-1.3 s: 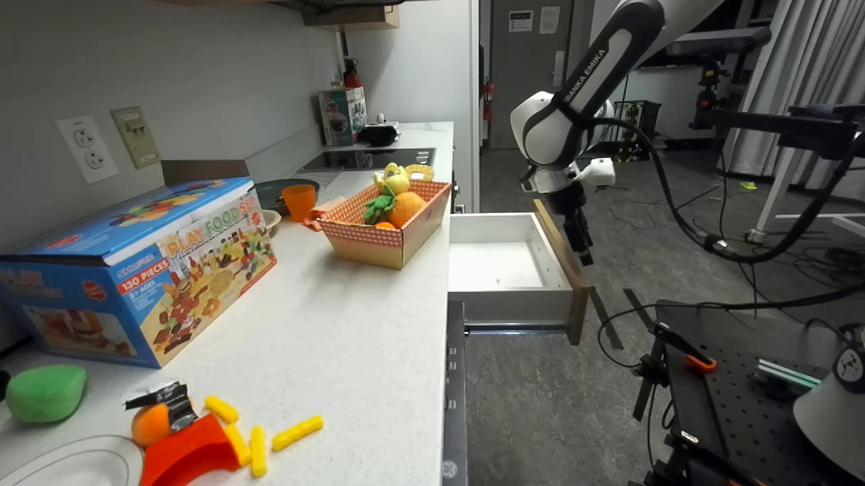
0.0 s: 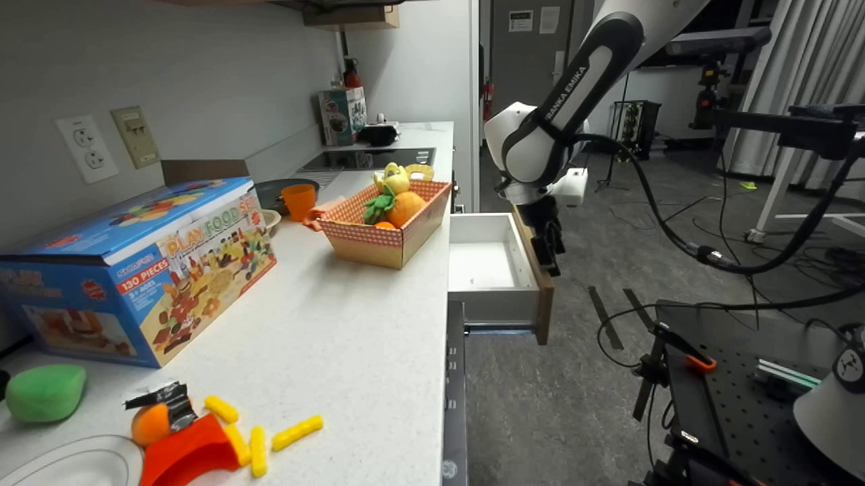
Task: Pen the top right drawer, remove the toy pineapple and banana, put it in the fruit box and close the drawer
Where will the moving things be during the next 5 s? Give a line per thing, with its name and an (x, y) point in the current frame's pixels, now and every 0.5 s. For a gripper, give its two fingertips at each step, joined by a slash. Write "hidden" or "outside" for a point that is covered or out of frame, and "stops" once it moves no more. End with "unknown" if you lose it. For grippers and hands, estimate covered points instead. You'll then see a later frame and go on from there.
white drawer with wooden front: (484, 267) (474, 267) (465, 267) (455, 267) (439, 267) (417, 267) (402, 267) stops
gripper: (561, 253)/(555, 274) (536, 250)/(529, 271) (532, 248)/(524, 269) (531, 251)/(524, 272) (508, 260)/(504, 279) (482, 256)/(475, 273) (468, 253)/(459, 267) (463, 249)/(454, 262) (476, 227)/(466, 239) (487, 208)/(479, 221) (501, 192)/(493, 208)

